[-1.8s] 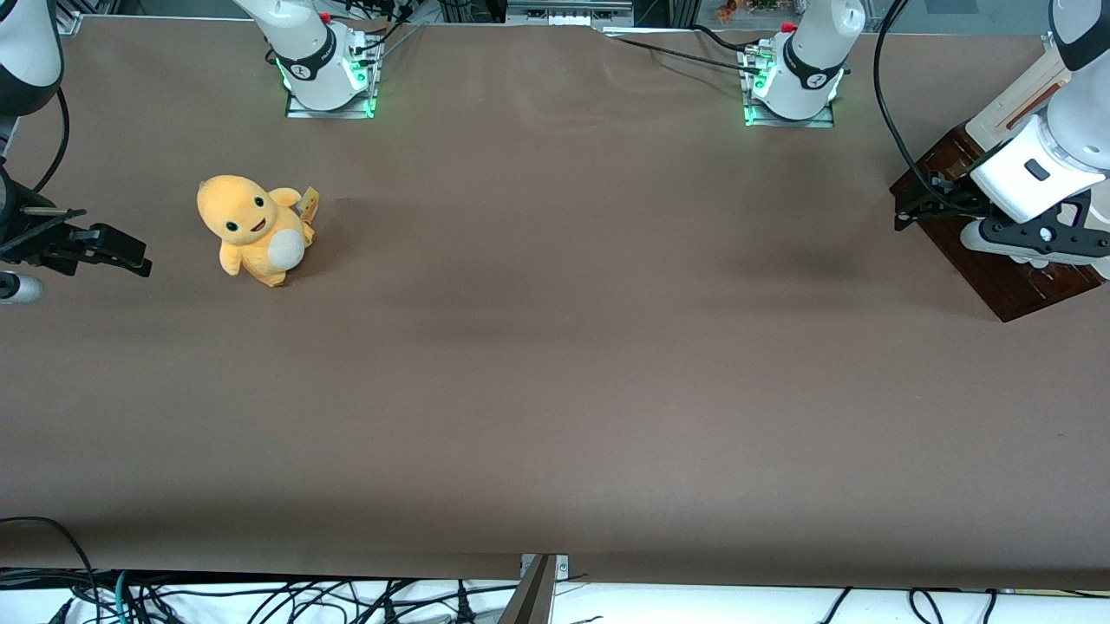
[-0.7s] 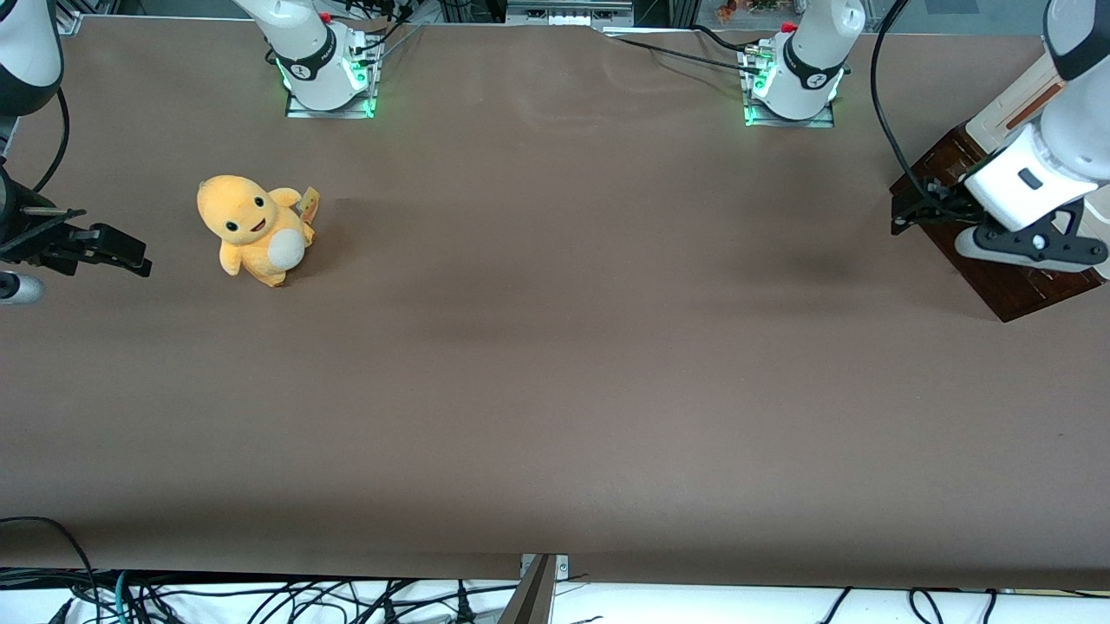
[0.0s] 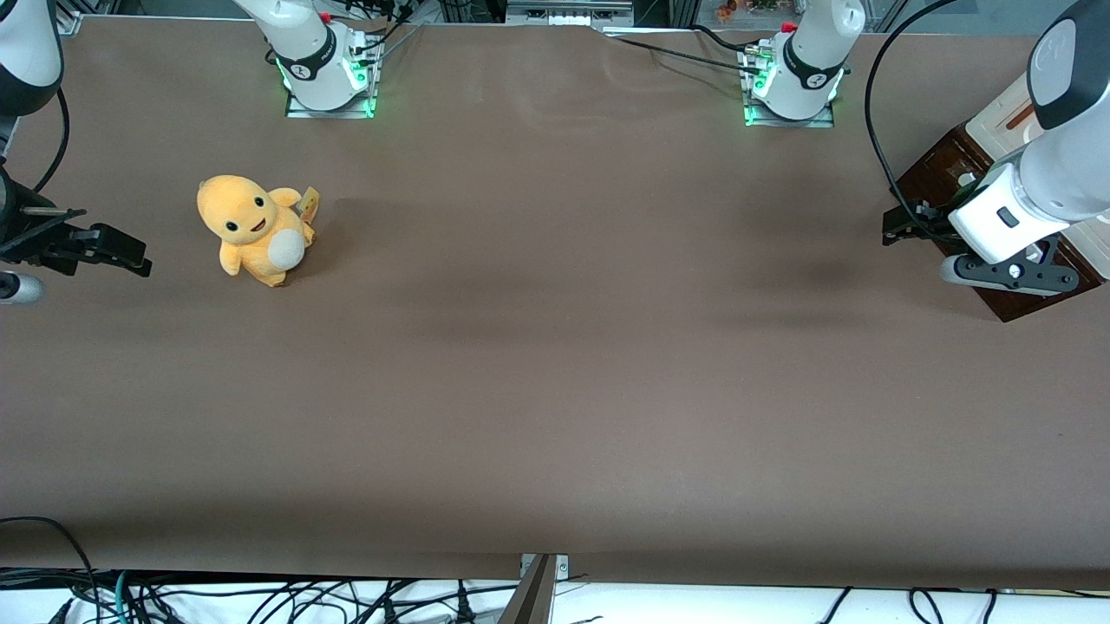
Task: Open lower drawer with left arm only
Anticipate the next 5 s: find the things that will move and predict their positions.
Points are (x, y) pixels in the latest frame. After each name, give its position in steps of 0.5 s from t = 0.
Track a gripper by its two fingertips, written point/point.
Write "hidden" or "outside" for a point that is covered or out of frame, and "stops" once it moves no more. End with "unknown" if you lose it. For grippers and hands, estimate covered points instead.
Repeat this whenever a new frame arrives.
gripper: (887, 239)/(952, 248) (894, 240)/(960, 247) (936, 247)/(1011, 241) (943, 263)/(1011, 243) (942, 260)/(993, 237) (974, 240)/(1014, 222) (972, 227)/(1001, 213) (981, 223)/(1002, 211) (989, 218)/(1001, 212) (990, 218)/(997, 214) (985, 221)/(993, 217)

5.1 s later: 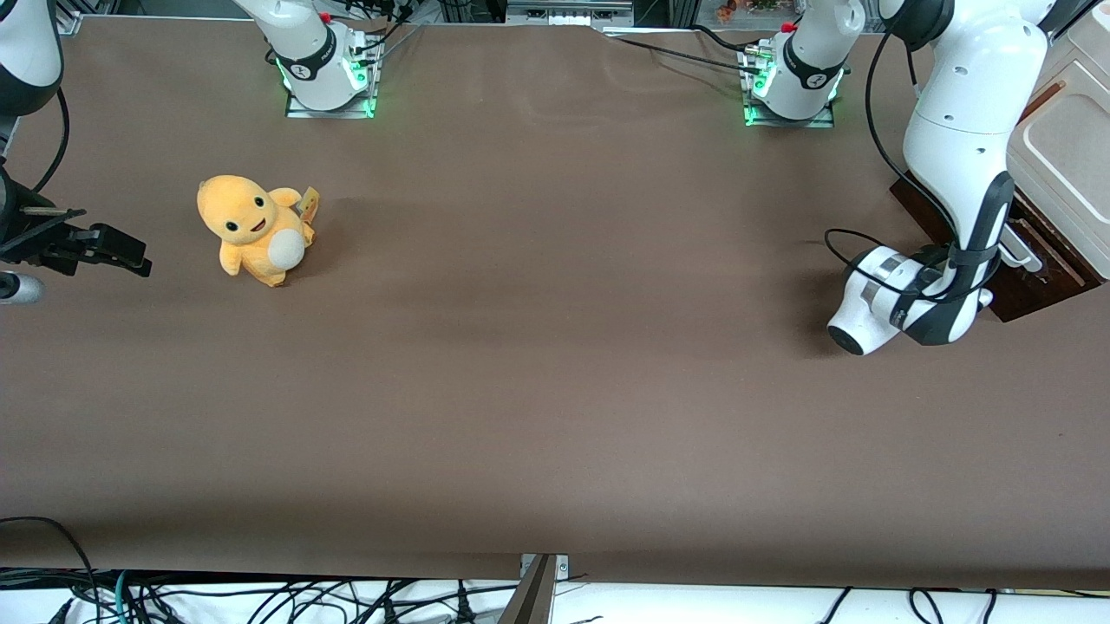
brown wooden drawer with white handle: (1035, 217) (1019, 223) (1016, 225) (1008, 228) (1001, 231) (994, 235) stops
gripper: (983, 222)/(990, 218) (968, 232)/(975, 227) (965, 235)/(973, 231) (956, 235)/(963, 231) (949, 240)/(957, 236) (943, 243)/(951, 239) (939, 245)/(946, 241) (927, 245)/(954, 233) (901, 266)/(948, 249) (874, 264)/(934, 249) (832, 270)/(897, 262)

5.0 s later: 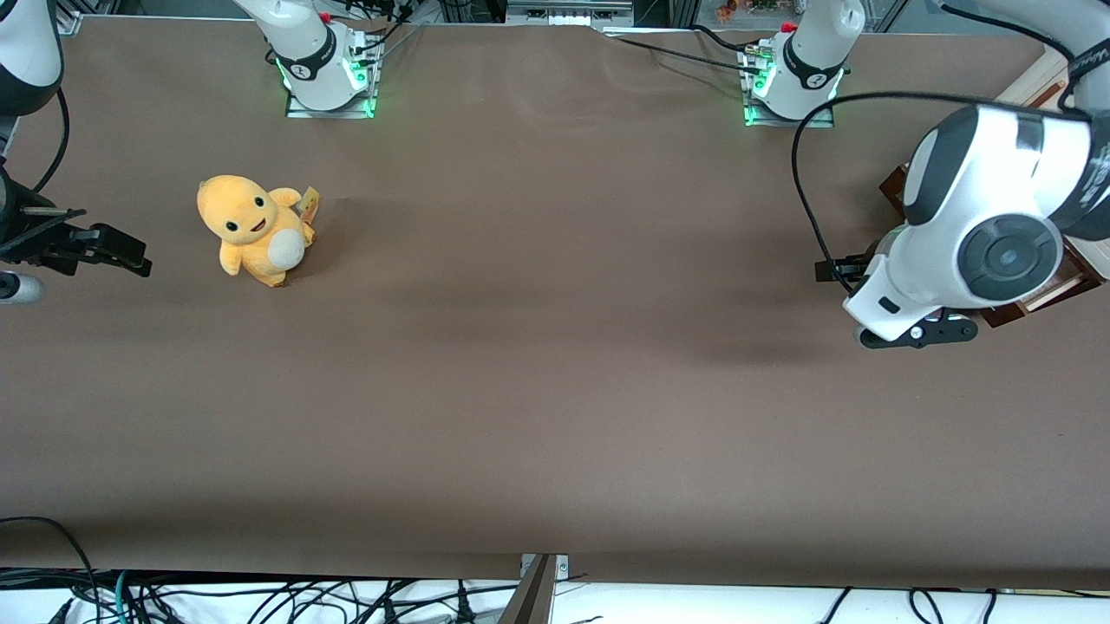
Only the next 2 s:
gripper: (831, 271)/(896, 263) (834, 285)/(903, 289) (838, 259)/(907, 269) (869, 242)/(937, 246) (876, 233)/(943, 236)

